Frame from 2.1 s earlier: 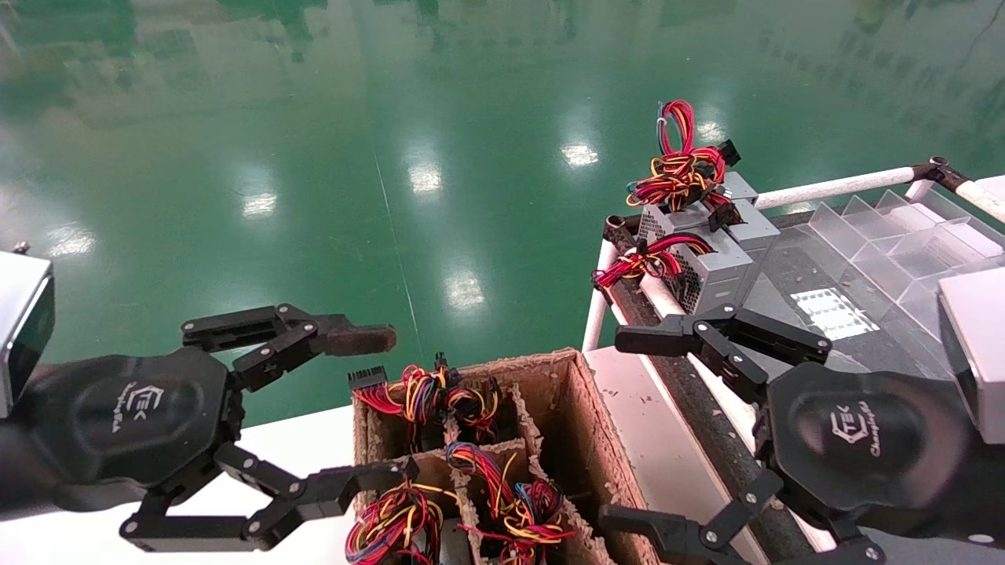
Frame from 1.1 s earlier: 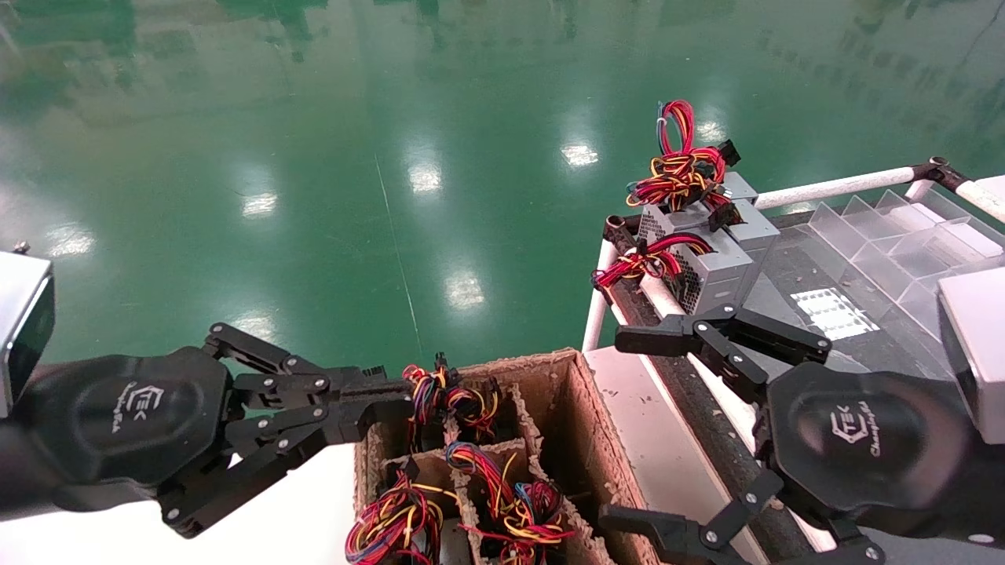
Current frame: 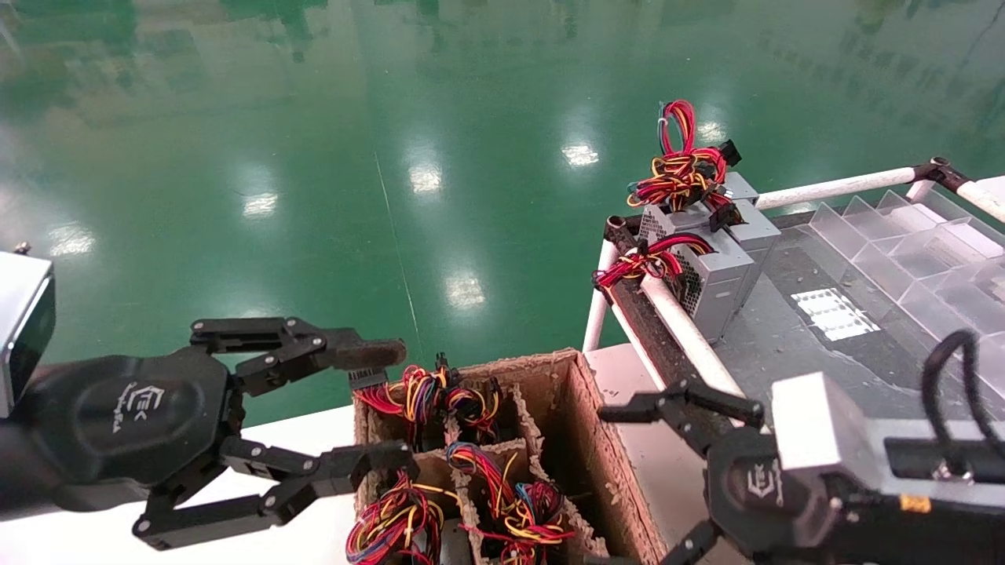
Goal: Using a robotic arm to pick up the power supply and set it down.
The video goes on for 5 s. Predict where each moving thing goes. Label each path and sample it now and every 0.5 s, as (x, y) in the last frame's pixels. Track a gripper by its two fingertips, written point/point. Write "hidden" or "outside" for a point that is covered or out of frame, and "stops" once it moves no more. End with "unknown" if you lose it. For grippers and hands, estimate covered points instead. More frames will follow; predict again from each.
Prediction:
grey power supply with coloured cables: (537, 537) (537, 537) (537, 537) (537, 538) (538, 546) (538, 554) (539, 559) (542, 549) (579, 433) (712, 270) (818, 280)
robot's left gripper: (410, 432)/(410, 369) (393, 474)/(395, 339) (380, 495)/(384, 327) stops
robot's right gripper: (593, 549)/(603, 427) outside/(563, 478) outside/(534, 476) outside/(533, 508) outside/(540, 535) outside outside (545, 520)/(546, 507) (608, 294)/(611, 284) (759, 124)/(764, 115) (898, 131)/(905, 123)

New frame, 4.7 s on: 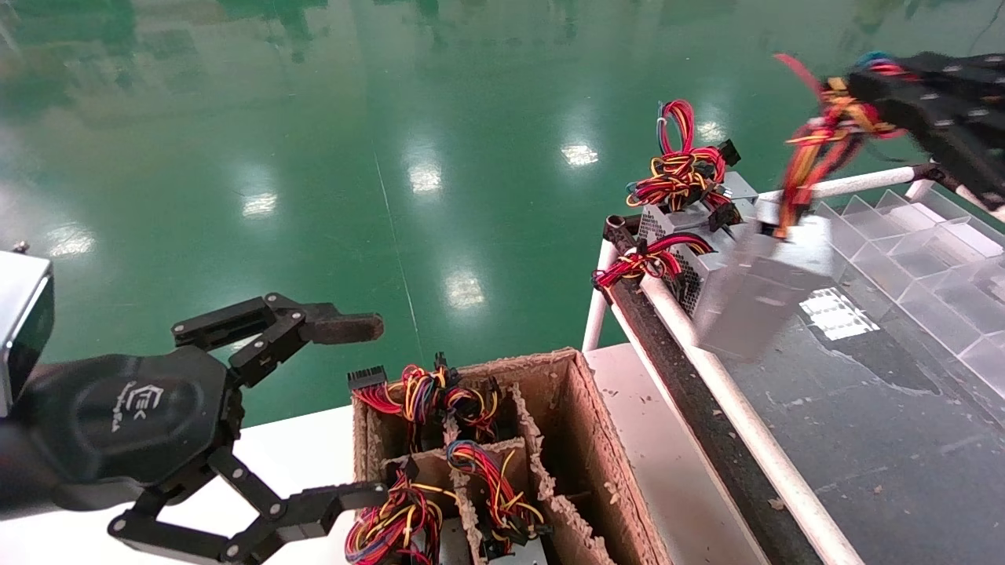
grey power supply with coloured cables: (779, 251) (845, 300) (813, 285) (788, 271) (787, 260) (789, 248) (790, 239) (785, 231) (777, 224) stops
robot's right gripper: (826, 109)/(833, 101) (909, 154)/(916, 147) (852, 166)/(858, 160) (825, 146)/(830, 141) (810, 132)/(815, 126) (789, 120)/(794, 115) (781, 113)/(786, 108) (768, 109)/(773, 104) (757, 121)/(762, 116) (755, 131)/(760, 126) (760, 137)/(774, 123)

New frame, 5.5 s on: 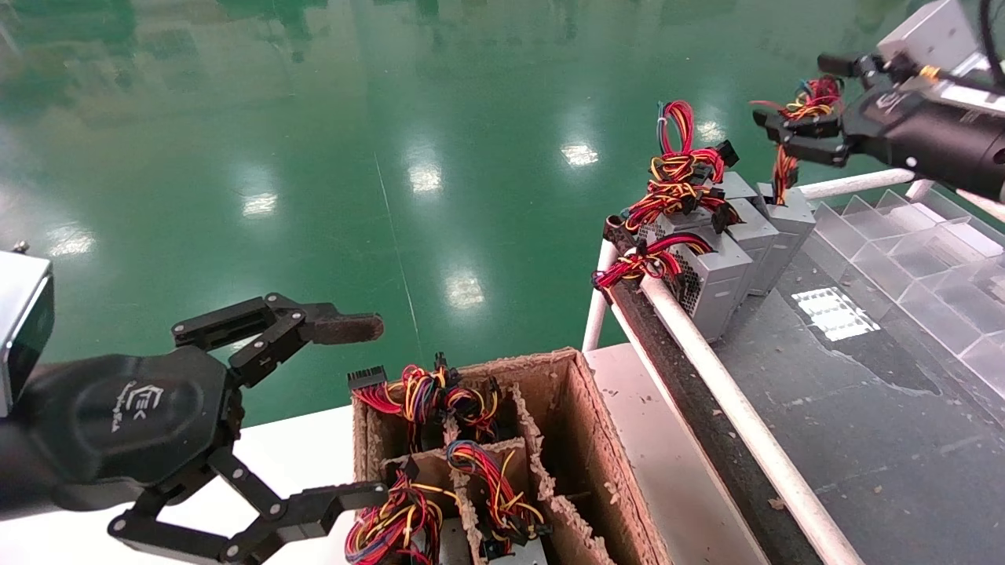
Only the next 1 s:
robot's right gripper: (754, 117)/(791, 85) (742, 104)/(796, 61) (728, 128)/(782, 75)

